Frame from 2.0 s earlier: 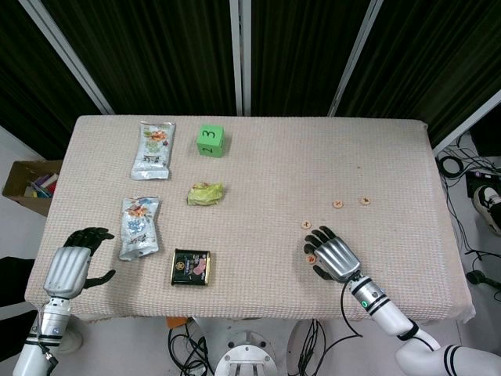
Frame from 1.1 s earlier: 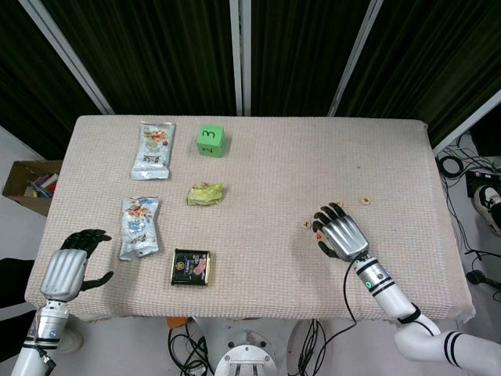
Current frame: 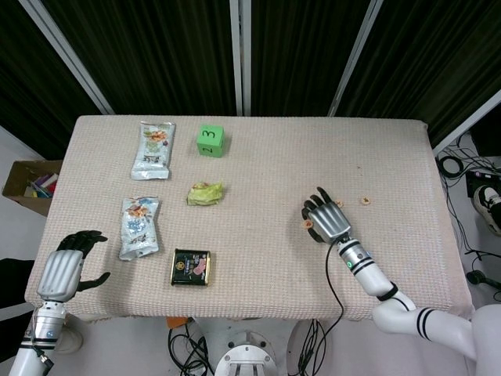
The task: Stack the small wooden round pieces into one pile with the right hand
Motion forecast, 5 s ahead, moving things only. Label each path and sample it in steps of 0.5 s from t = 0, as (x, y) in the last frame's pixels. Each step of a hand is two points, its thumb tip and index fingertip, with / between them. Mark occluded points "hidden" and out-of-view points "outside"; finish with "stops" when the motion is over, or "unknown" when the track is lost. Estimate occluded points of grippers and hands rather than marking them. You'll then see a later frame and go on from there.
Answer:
round wooden chess piece: (337, 204) (337, 204) hidden (337, 204) (337, 203) (334, 202) (311, 220) (308, 222) stops
right robot hand: (309, 230)/(305, 219) (308, 230)/(304, 219) (317, 225)/(311, 211) (343, 218)/(338, 200) (340, 210)/(336, 197) (336, 207)/(333, 196) (314, 226)/(308, 216) (312, 227)/(306, 217) (312, 227)/(306, 217) (314, 226)/(307, 213) (363, 211)/(359, 197)

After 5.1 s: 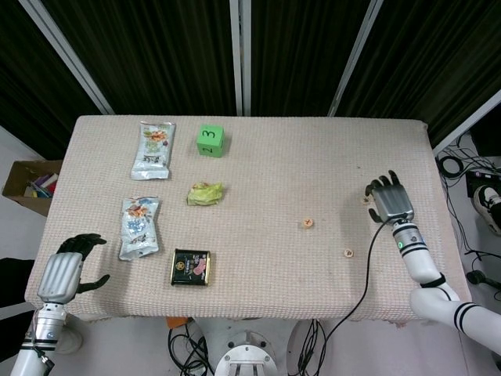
round wooden chess piece: (365, 201) (365, 201) (365, 201) (351, 201) (321, 214) (310, 220) stops
right robot hand: (370, 209)/(367, 195) (371, 206)/(369, 193) (366, 205)/(364, 195) (351, 207)/(348, 196) (322, 220)/(317, 209) (311, 226)/(306, 215) (310, 226)/(305, 216) (311, 228)/(304, 215) (340, 235)/(332, 218) (354, 257)/(346, 239) (351, 260)/(345, 246)

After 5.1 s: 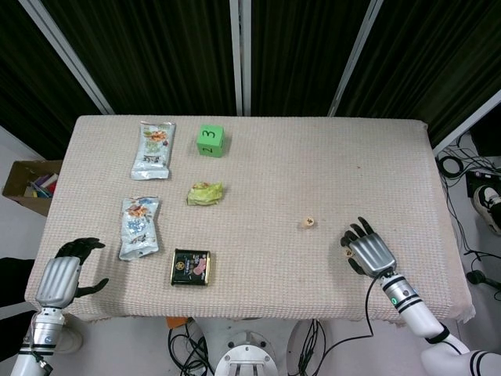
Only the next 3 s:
round wooden chess piece: (348, 253) (345, 233) (328, 224) (311, 220) stops
left robot hand: (107, 279)/(104, 246) (107, 279)/(104, 246) (106, 279)/(103, 246) (106, 280)/(101, 247) (105, 280)/(100, 248) (105, 280)/(101, 248) (93, 275)/(88, 241)
right robot hand: (350, 259)/(344, 246) (345, 238)/(340, 228) (328, 229)/(323, 219) (313, 225)/(307, 216) (311, 225)/(305, 216) (314, 225)/(306, 214) (369, 225)/(364, 193)

